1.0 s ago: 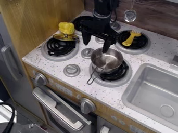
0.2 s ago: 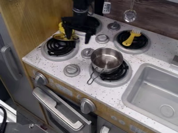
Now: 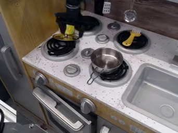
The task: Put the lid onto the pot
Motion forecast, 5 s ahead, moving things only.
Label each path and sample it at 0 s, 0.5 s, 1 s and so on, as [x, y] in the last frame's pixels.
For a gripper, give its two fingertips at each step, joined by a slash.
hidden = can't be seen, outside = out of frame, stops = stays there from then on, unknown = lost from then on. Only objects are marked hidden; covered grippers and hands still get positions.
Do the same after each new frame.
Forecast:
round metal lid: [66, 37] [66, 37] [66, 37] [66, 38] [66, 38] [65, 38] [68, 36] [79, 43] [94, 56] [106, 60] [112, 62]
black robot gripper: [63, 34]/[80, 37] [55, 34]/[71, 36] [54, 36]/[70, 37] [57, 36]/[69, 37] [59, 36]/[69, 37] [62, 37]/[68, 37] [65, 35]/[71, 36] [75, 42]/[82, 43] [91, 55]/[97, 56] [103, 59]/[110, 60] [109, 59]/[117, 61]

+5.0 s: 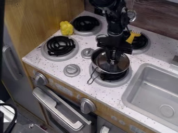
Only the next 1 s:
round metal lid: [112, 62] [109, 59] [105, 56]
black robot gripper: [109, 59]/[117, 61] [103, 57]/[114, 59] [97, 54]/[110, 57]

